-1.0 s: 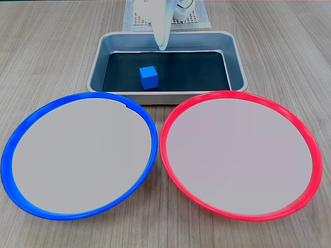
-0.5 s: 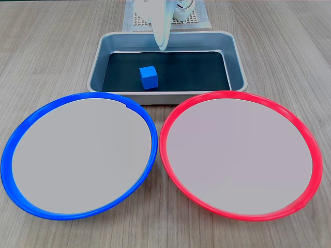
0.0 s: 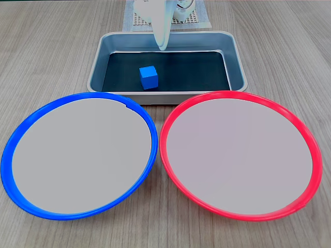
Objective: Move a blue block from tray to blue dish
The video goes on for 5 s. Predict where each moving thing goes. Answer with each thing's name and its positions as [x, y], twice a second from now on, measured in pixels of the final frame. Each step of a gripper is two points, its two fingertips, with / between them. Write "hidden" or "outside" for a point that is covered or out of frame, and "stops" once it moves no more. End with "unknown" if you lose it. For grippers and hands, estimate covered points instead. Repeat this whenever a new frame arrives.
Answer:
blue block: [149, 78] [149, 78] [149, 78] [149, 78] [148, 77] [147, 69] [139, 58] [87, 85] [88, 146] [95, 174] [95, 174]
white robot gripper: [161, 47]/[163, 50] [161, 47]/[163, 50] [154, 59]/[151, 55] [147, 72]/[138, 60] [146, 81]/[136, 65] [150, 75]/[143, 63] [142, 64]/[137, 54] [87, 91]/[88, 79] [77, 56]/[80, 50] outside [174, 25]/[174, 30]

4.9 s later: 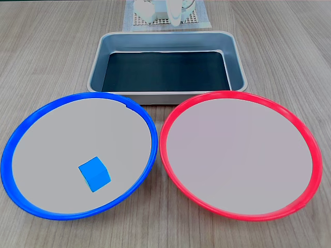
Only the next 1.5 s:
white robot gripper: [175, 20]/[175, 26] [167, 43]/[168, 48] stops

